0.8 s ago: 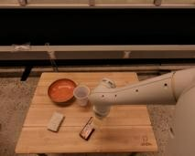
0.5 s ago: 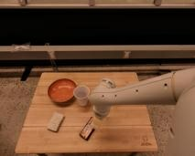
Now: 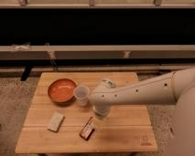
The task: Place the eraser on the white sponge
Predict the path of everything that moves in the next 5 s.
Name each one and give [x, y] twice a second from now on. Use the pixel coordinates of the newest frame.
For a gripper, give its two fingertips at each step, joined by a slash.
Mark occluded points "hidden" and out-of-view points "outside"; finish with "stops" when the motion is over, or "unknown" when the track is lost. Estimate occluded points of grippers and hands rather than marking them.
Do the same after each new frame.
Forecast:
black eraser with printed label: [89, 128] [89, 128] [89, 128] [89, 128] [89, 128] [89, 128] [89, 129] [88, 130] [84, 128] [76, 124] [66, 124]
robot's right gripper: [96, 128]/[104, 109] [96, 128]/[104, 109] [96, 128]/[103, 109] [96, 133]/[95, 112] [94, 135]/[90, 114] [90, 137]/[86, 116] [90, 136]/[87, 121] [90, 130]/[89, 127] [87, 128]/[87, 127] [75, 123]/[75, 122] [67, 125]/[67, 124]

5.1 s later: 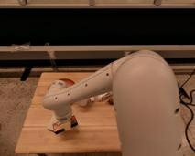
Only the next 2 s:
black eraser with printed label: [65, 125] [61, 123] [57, 121] stops
robot's right gripper: [67, 125]/[67, 124] [62, 123]/[61, 122] [59, 126]/[57, 115] [58, 129]/[54, 110] [58, 127]/[53, 108]

